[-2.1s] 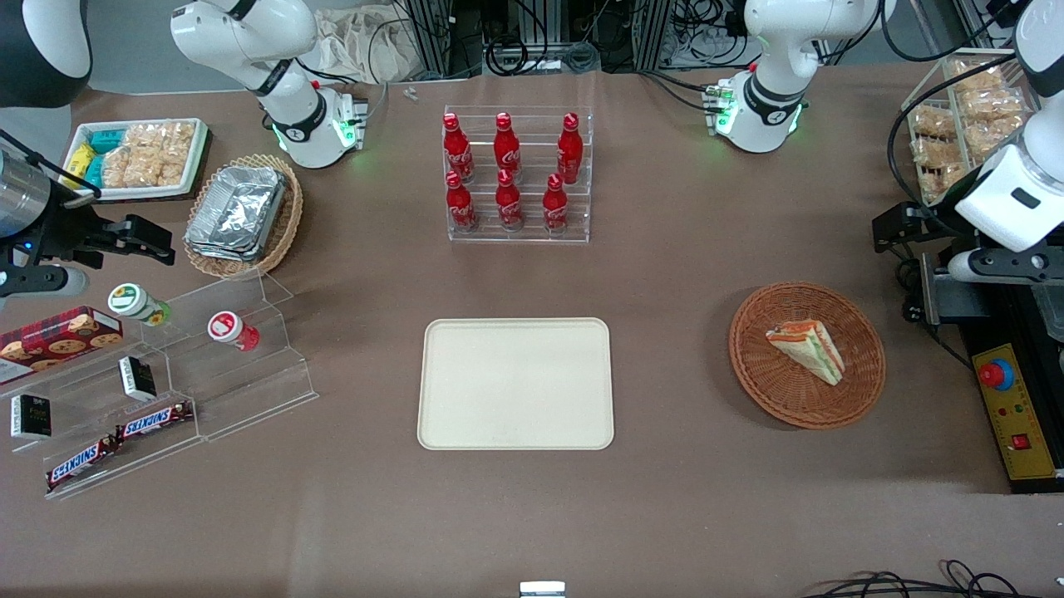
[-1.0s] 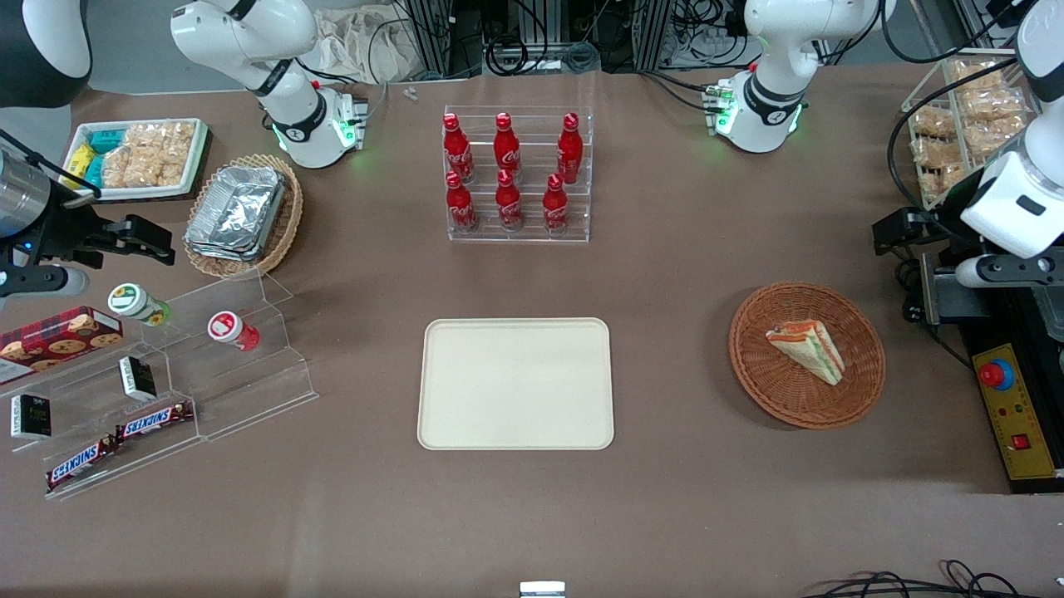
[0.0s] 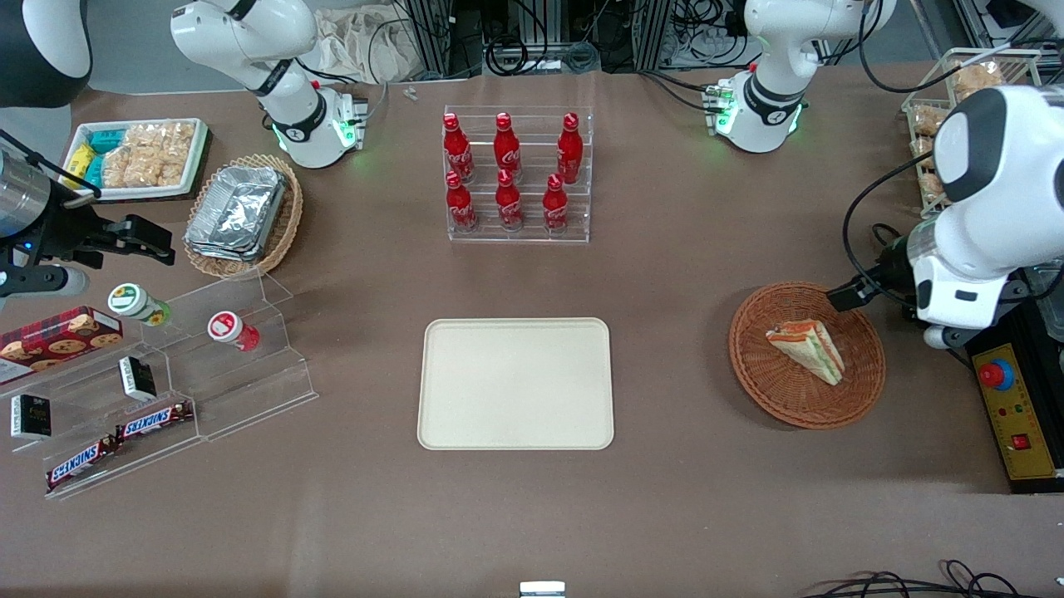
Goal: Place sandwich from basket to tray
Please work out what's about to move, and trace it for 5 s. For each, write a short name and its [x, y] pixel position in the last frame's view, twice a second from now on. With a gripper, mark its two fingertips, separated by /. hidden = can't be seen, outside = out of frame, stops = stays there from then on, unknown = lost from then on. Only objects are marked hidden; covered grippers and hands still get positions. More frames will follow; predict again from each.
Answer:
wrapped triangular sandwich: [808, 349] [808, 349] [808, 349] [808, 349] [808, 349] [808, 349] [811, 348] [812, 342] [796, 327] [778, 312] [695, 300]
gripper: [837, 307]/[881, 275] [814, 326]/[850, 293] [801, 346]/[831, 312] [802, 357]/[828, 323] [797, 362]/[823, 328] [800, 358]/[816, 336] [806, 352]/[812, 345] [824, 340]/[829, 334] [823, 316]/[831, 311] [770, 299]/[779, 296] [692, 278]/[702, 276]

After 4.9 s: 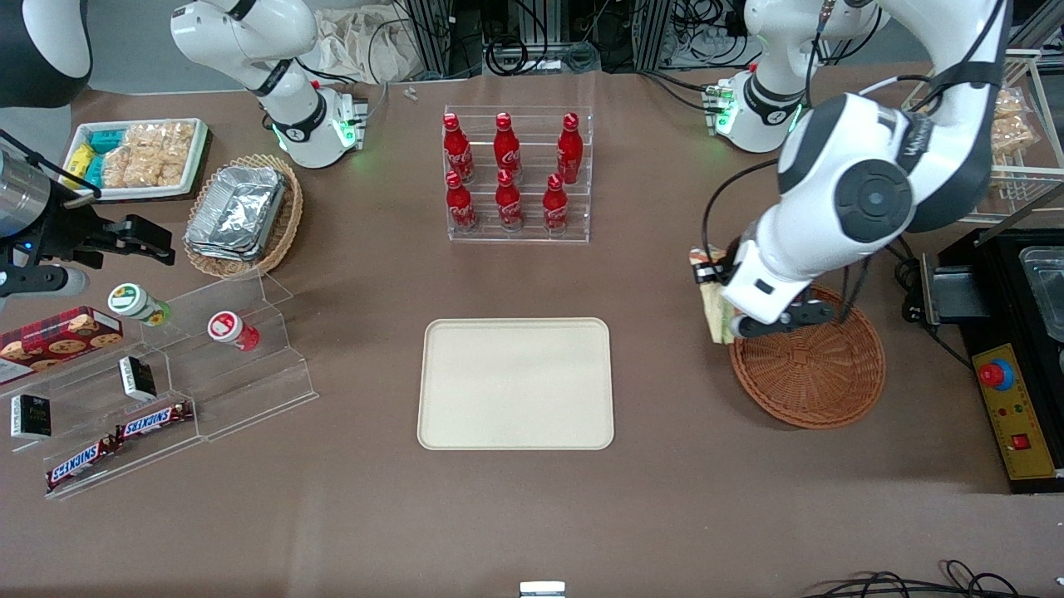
wrapped triangular sandwich: [716, 296] [641, 310] [613, 340] [595, 361] [588, 370] stops
gripper: [713, 284]/[723, 282] [633, 286]/[642, 285] [601, 322]/[610, 321] [588, 346]/[597, 346] [585, 360]/[593, 360] [581, 364]/[597, 364] [567, 374]/[612, 370] [641, 395]/[689, 380] [711, 375]/[762, 353] [756, 323]/[814, 308] [827, 275]/[891, 262]

